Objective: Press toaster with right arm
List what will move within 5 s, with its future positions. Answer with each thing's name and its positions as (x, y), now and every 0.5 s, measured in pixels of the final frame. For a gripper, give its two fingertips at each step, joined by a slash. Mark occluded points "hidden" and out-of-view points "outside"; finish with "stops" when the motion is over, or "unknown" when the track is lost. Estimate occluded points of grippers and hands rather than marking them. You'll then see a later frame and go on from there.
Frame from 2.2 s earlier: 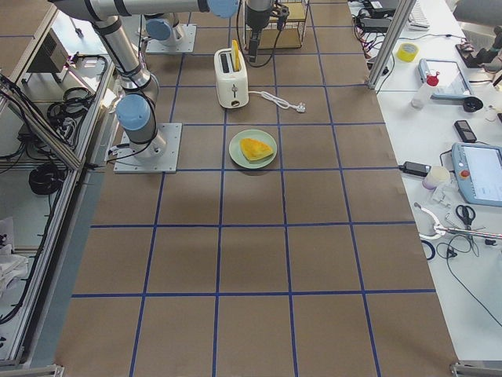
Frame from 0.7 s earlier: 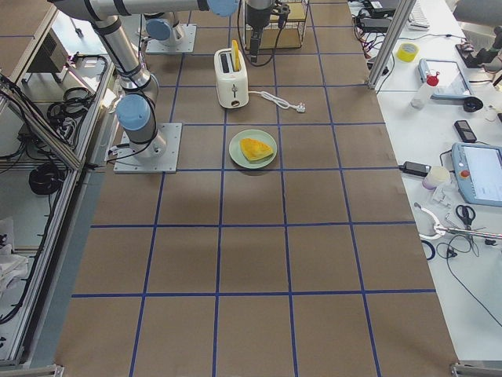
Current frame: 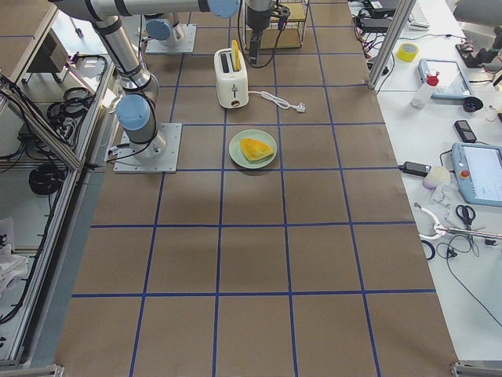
black robot gripper: (252, 64)/(254, 64) (252, 66)/(255, 66) (253, 67)/(255, 67) (254, 66)/(256, 66) (253, 68)/(256, 68) (250, 78)/(253, 79) (247, 88)/(250, 89) (243, 96)/(246, 97) (239, 99)/(242, 100) (235, 102)/(238, 103) (233, 104)/(236, 105)

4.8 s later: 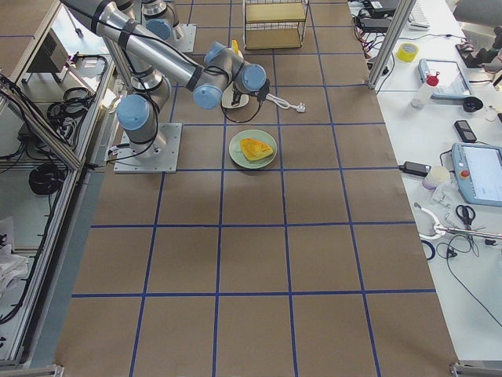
black robot gripper: (233, 104)/(236, 104) (233, 104)/(236, 105) (232, 104)/(235, 105) (232, 105)/(235, 106) (232, 105)/(235, 106) (236, 106)/(239, 106) (242, 105)/(245, 105) (247, 98)/(250, 99) (250, 92)/(254, 93) (254, 78)/(257, 78) (255, 67)/(258, 67)

